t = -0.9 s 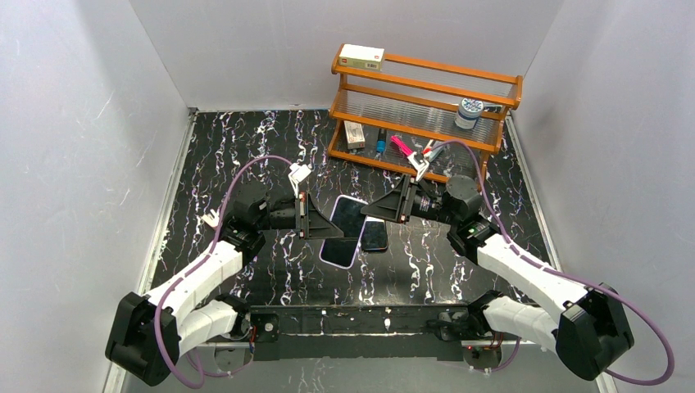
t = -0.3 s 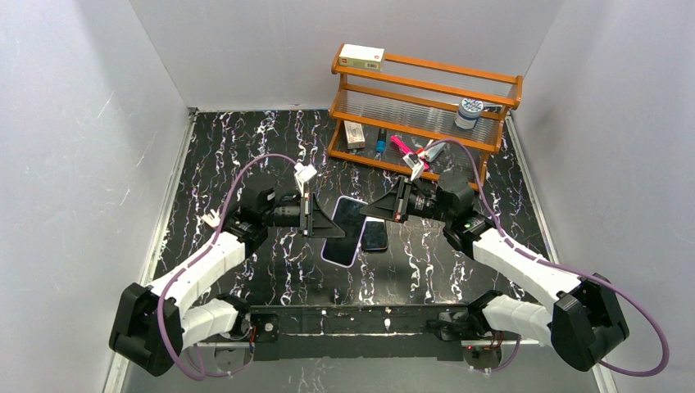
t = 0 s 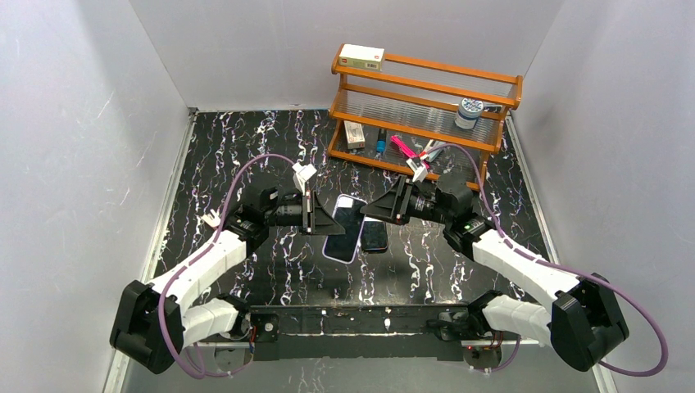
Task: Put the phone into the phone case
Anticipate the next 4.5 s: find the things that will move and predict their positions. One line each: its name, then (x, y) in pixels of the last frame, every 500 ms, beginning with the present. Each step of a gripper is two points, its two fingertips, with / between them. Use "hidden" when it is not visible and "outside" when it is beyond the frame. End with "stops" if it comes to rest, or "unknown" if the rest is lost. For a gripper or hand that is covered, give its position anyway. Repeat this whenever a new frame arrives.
phone in lavender case: (345, 228) (345, 212) (344, 211) (338, 216) (332, 229) (329, 232) (325, 235) stops
robot's left gripper: (344, 231)/(345, 231) (345, 214)/(345, 213) (343, 216)/(343, 215) (337, 222)/(338, 221) (332, 231)/(333, 230) (327, 235)/(332, 231) (316, 228)/(328, 222) (309, 198)/(331, 192) (308, 187)/(330, 182) (307, 186)/(328, 181)
robot's right gripper: (361, 209)/(366, 213) (356, 218)/(360, 224) (357, 225)/(357, 226) (360, 220)/(368, 230) (366, 222)/(377, 230) (367, 222)/(380, 230) (371, 218)/(389, 227) (386, 194)/(410, 204) (392, 185)/(416, 193) (392, 185)/(416, 193)

